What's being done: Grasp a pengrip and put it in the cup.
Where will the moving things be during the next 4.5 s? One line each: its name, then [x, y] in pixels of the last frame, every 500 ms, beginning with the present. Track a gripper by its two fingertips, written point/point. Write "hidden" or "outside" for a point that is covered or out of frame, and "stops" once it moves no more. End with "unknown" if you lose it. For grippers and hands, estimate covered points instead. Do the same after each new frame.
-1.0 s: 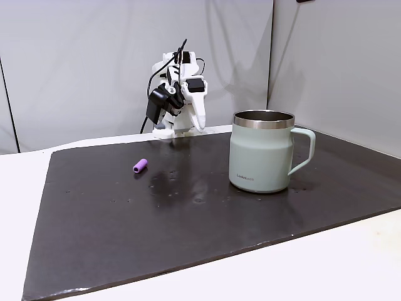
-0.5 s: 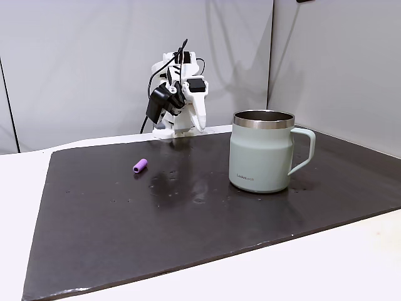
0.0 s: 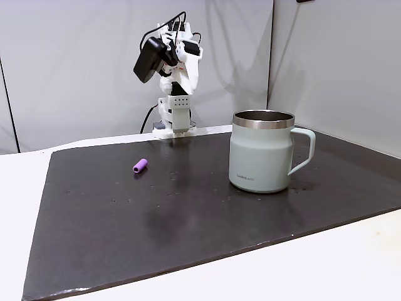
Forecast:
purple pen grip: [140, 166] [140, 166] [140, 166] [140, 166] [140, 166] [140, 166] [135, 147] [172, 106] [232, 85] [257, 89]
white robot gripper: [190, 94]/[194, 90] [163, 90]/[168, 87] [143, 110]/[154, 111] [132, 140]/[155, 144] [133, 157]/[157, 162] [134, 167]/[146, 169] [130, 145]/[140, 149] [167, 104]/[178, 109] [226, 84]/[239, 86] [252, 92]/[264, 90]

